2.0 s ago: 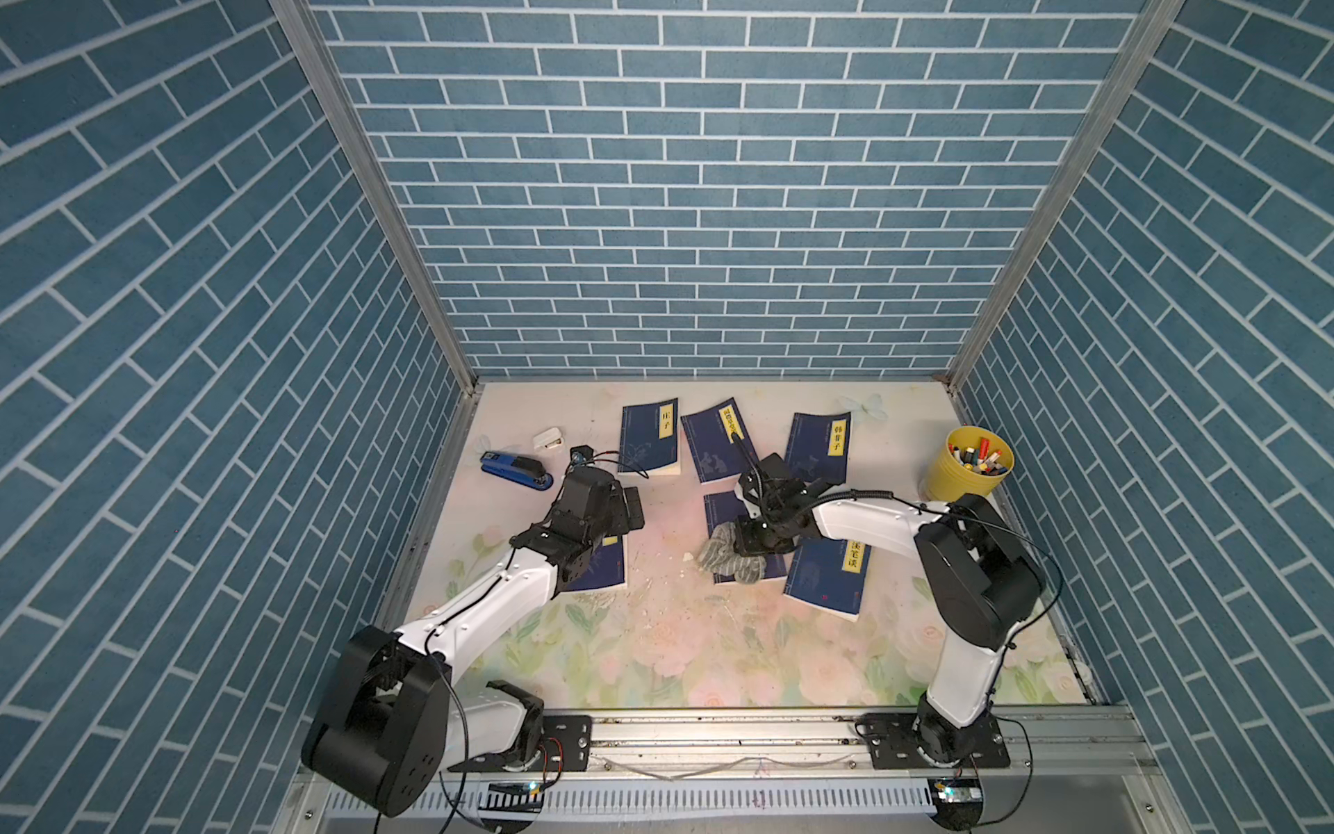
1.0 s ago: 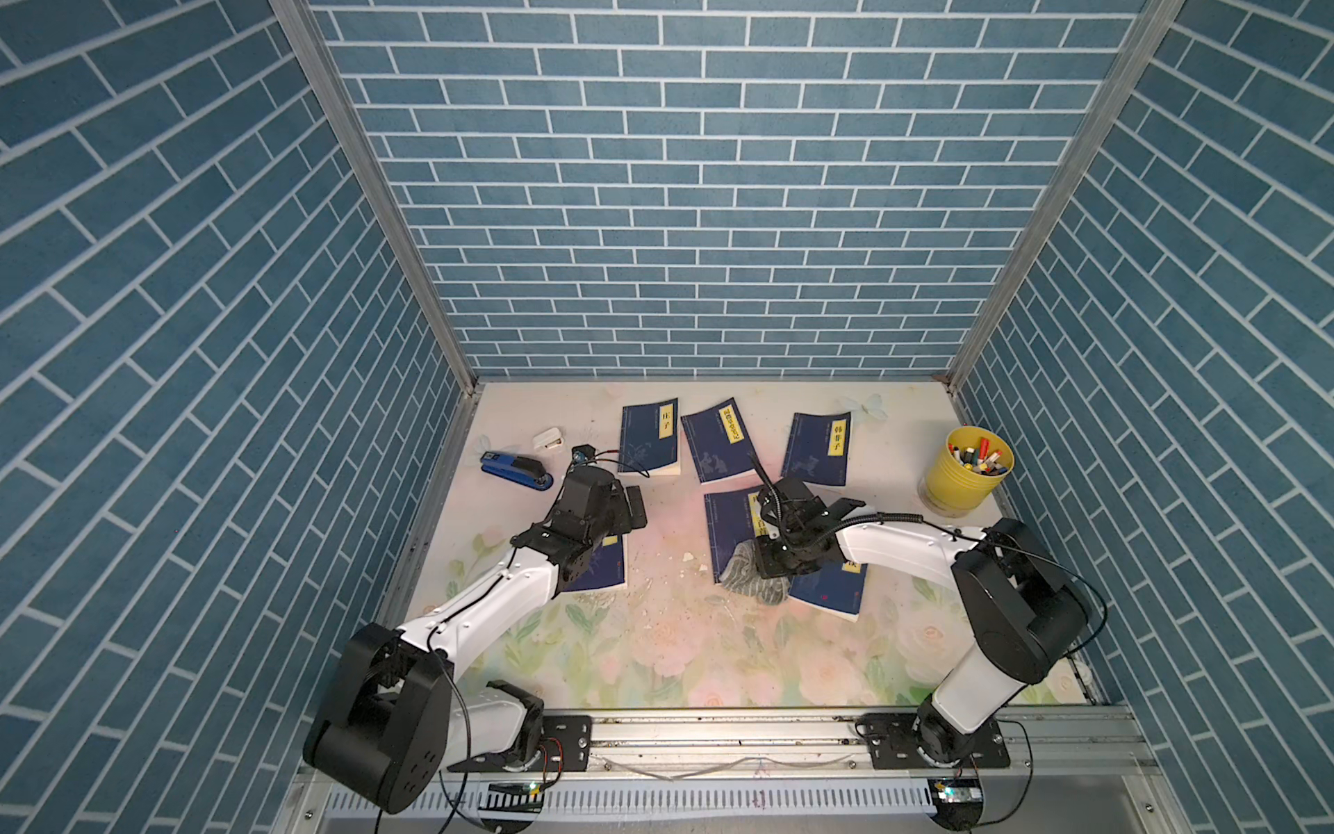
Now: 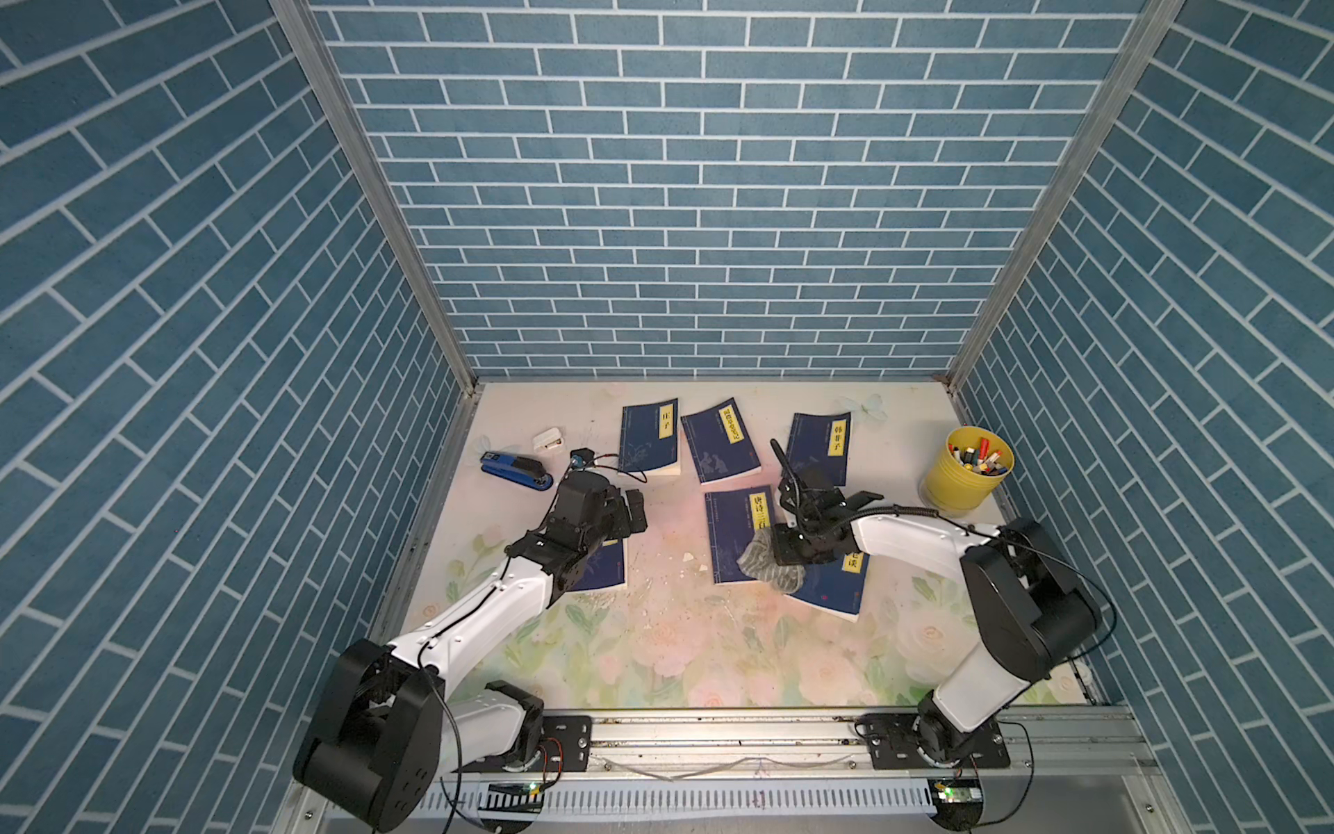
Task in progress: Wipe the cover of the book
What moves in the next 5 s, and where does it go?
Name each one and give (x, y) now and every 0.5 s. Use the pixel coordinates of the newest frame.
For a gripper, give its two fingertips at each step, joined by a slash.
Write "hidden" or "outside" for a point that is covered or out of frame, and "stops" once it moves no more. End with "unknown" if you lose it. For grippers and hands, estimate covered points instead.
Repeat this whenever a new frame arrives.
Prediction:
grey knitted cloth: (771, 561) (835, 565) (856, 584) stops
navy book with yellow label: (744, 534) (744, 534) (744, 534) (744, 534) (744, 534) (742, 534) (742, 534) (732, 526) (659, 510) (619, 503) (601, 530)
robot's left gripper: (591, 505)/(641, 497) (603, 502)/(650, 496) (617, 499)/(662, 493) (642, 518)/(686, 513) (671, 533)/(712, 530) (697, 536)/(731, 532) (713, 540)/(725, 538) (714, 528)/(718, 528) (635, 503)/(639, 502) (591, 493)/(595, 492) (575, 529)/(579, 528)
robot's right gripper: (778, 555)/(781, 555) (855, 554)/(858, 554) (865, 567)/(893, 570) (827, 542)/(847, 542) (768, 540)/(782, 539) (769, 540)/(775, 539) (767, 540)/(773, 540) (753, 544)/(768, 543) stops

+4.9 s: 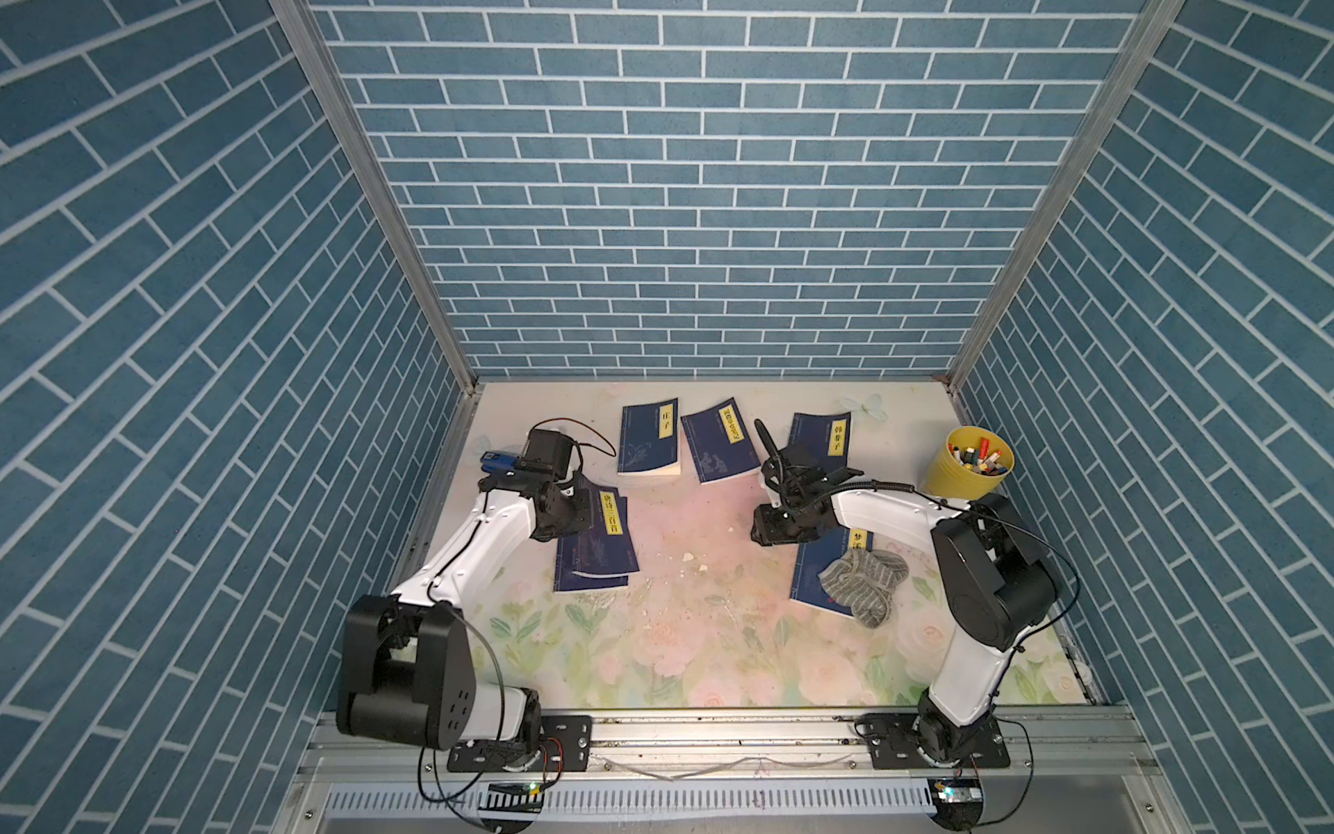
grey knitted cloth: (863, 584) (863, 584) (863, 584) (863, 584) (863, 584) (863, 584) (863, 588) (847, 590) (805, 580) (774, 568) (777, 564)
blue book with yellow label: (832, 563) (832, 563) (832, 563) (832, 563) (832, 563) (832, 563) (832, 563) (820, 560) (780, 551) (746, 544) (746, 544)
robot's left gripper: (576, 523)/(580, 522) (569, 537)/(573, 537) (567, 532)/(571, 532) (564, 533)/(568, 533) (539, 534)/(562, 537) (552, 491)/(585, 488) (658, 506)/(692, 508) (717, 532)/(747, 536) (731, 544)/(751, 547) (708, 541)/(730, 543) (717, 543)/(740, 547)
robot's right gripper: (751, 537)/(771, 535) (748, 533)/(768, 530) (748, 534)/(768, 533) (748, 535)/(768, 533) (749, 535)/(769, 533) (772, 521)/(795, 519) (849, 551)/(884, 559) (847, 575)/(869, 584) (796, 560)/(807, 563) (764, 546)/(788, 550) (796, 521)/(820, 524)

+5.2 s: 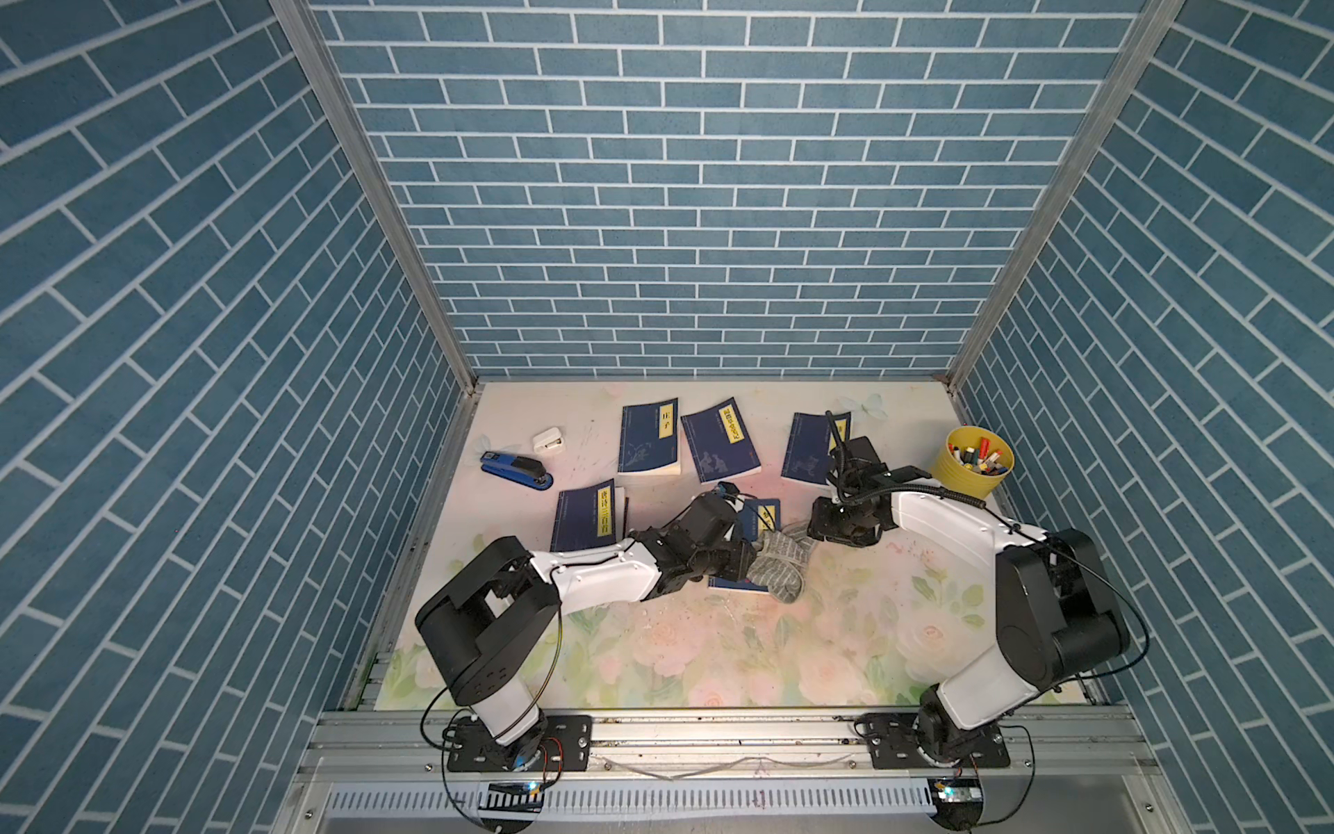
robot's left gripper: (735, 550)/(755, 555) (753, 564)/(764, 567) (755, 554)/(763, 555) (747, 548)/(756, 549) (735, 525)/(761, 530) (667, 514)/(702, 514) (653, 525)/(689, 525) stops
robot's right gripper: (807, 533)/(830, 537) (804, 544)/(804, 544) (789, 533)/(789, 533) (769, 564)/(769, 564) (780, 540)/(805, 539) (774, 554)/(811, 548) (768, 553)/(819, 549) (756, 561)/(804, 556) (796, 556)/(847, 551) (792, 569)/(843, 571) (805, 563)/(835, 567)

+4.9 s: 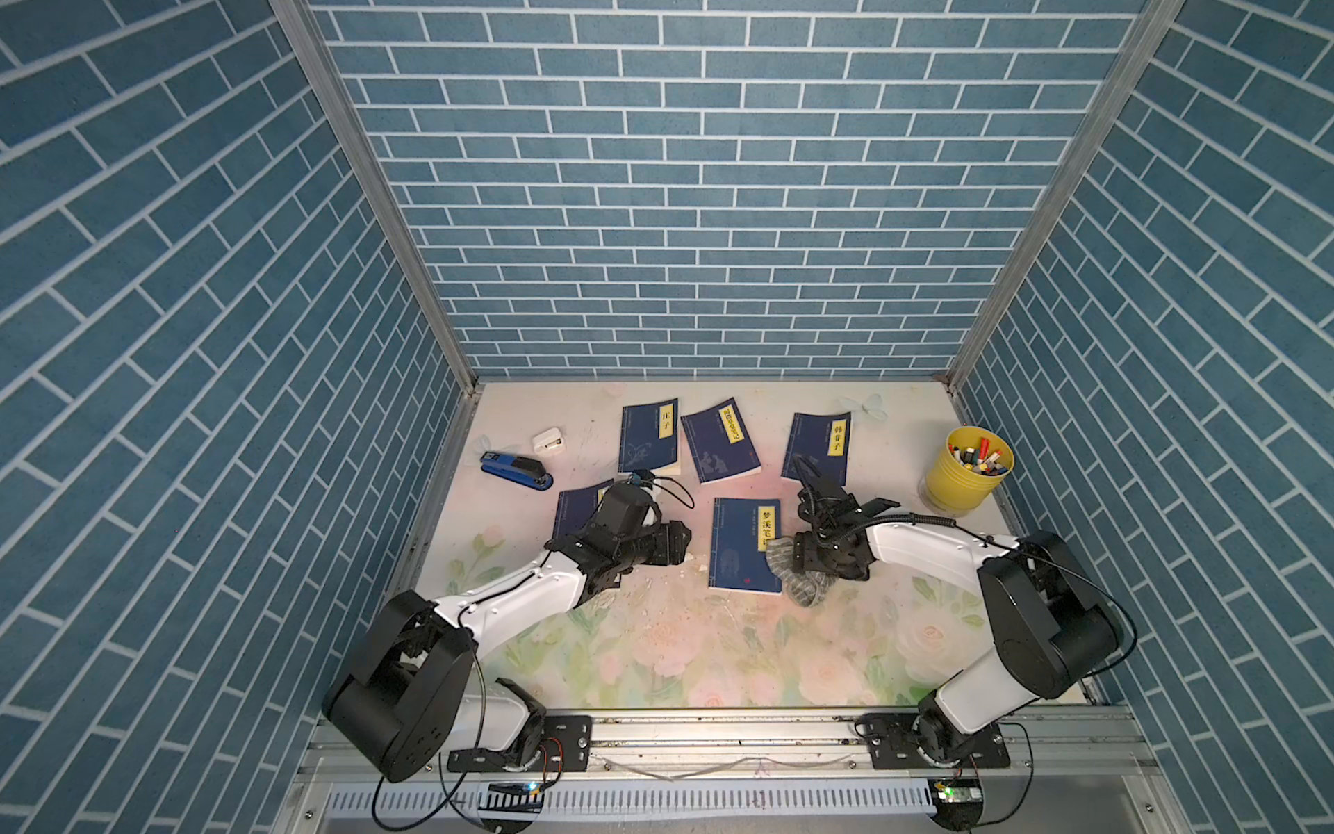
grey knitted cloth: (800, 569) (805, 561) (782, 530) (762, 527) (753, 567) (755, 529) (744, 556) (722, 538) (712, 554) (716, 538) (719, 523)
robot's left gripper: (654, 533)/(689, 535) (653, 534)/(689, 536) (654, 520)/(690, 522) (644, 512)/(681, 512) (626, 509)/(668, 507) (623, 507)/(665, 505) (622, 507)/(663, 504) stops
robot's right gripper: (799, 563)/(840, 569) (807, 553)/(809, 553) (801, 501)/(803, 501) (765, 517)/(767, 517) (760, 568)/(762, 568) (766, 512)/(768, 512) (754, 557)/(756, 556) (735, 506)/(737, 506) (724, 550)/(726, 550) (724, 557)/(726, 556) (730, 533)/(732, 533)

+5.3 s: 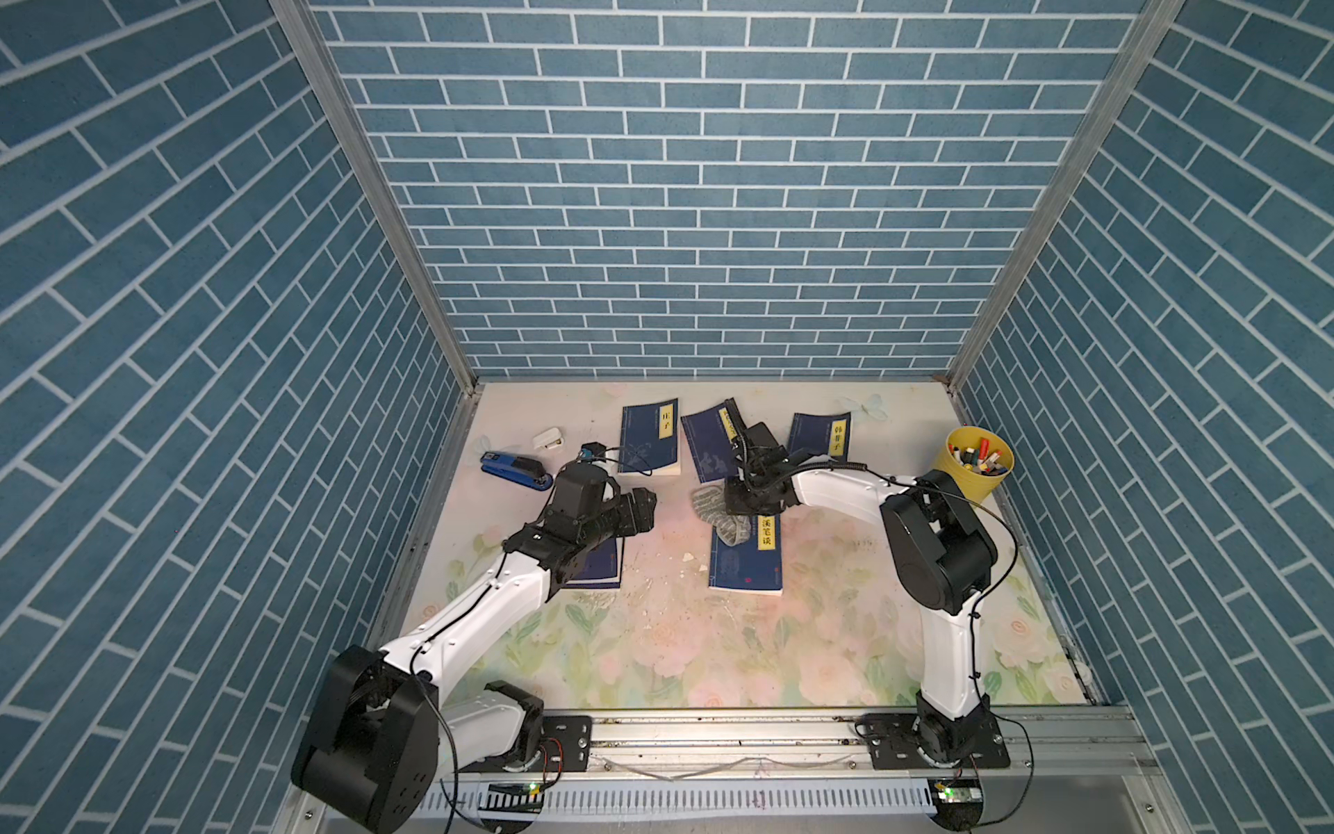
grey knitted cloth: (721, 513) (730, 550) (747, 545) (750, 549) (754, 567) (757, 578) (759, 549) (789, 540) (849, 558) (861, 566) (863, 567)
robot's left gripper: (612, 503)/(654, 497) (613, 507)/(654, 501) (615, 504)/(656, 498) (617, 498)/(658, 492) (617, 497)/(658, 492) (618, 498)/(659, 492) (617, 495)/(658, 489) (618, 502)/(659, 495) (632, 505)/(670, 500) (659, 517)/(696, 515) (689, 530)/(723, 529)
robot's right gripper: (731, 509)/(733, 509) (743, 566)/(745, 566) (751, 518)/(753, 518) (761, 562)/(763, 561) (763, 532)/(765, 532) (769, 575)/(772, 575) (769, 513)/(771, 513) (786, 555)/(788, 555) (860, 555)/(871, 557) (854, 522)/(887, 526) (783, 543)/(801, 543)

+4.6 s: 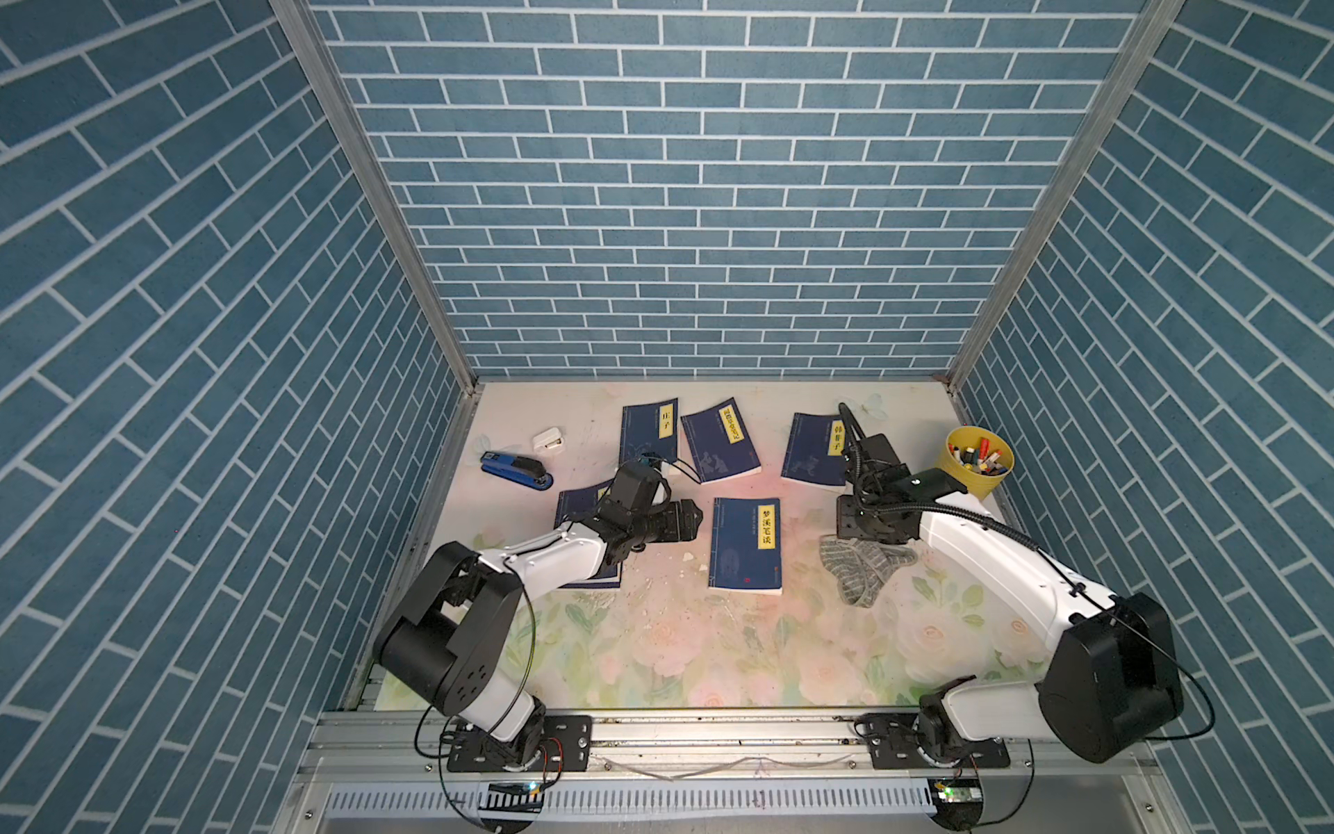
blue book with yellow label: (746, 544) (746, 544) (746, 544) (746, 544) (748, 540) (741, 531) (688, 511) (622, 500) (587, 517) (585, 532) (587, 534)
robot's left gripper: (664, 517)/(701, 516) (690, 532)/(724, 530) (701, 544)/(729, 543) (712, 543)/(732, 540) (720, 533)/(732, 530) (727, 531)/(730, 530) (683, 516)/(687, 516) (603, 486)/(608, 486) (561, 504)/(566, 503) (555, 526)/(560, 524) (555, 528)/(560, 527)
robot's right gripper: (841, 523)/(873, 525) (777, 544)/(795, 544) (774, 553)/(780, 554) (773, 553)/(777, 553) (772, 552)/(777, 553) (769, 549)/(774, 549) (765, 544)/(788, 544) (759, 529)/(785, 529) (751, 532)/(777, 531) stops

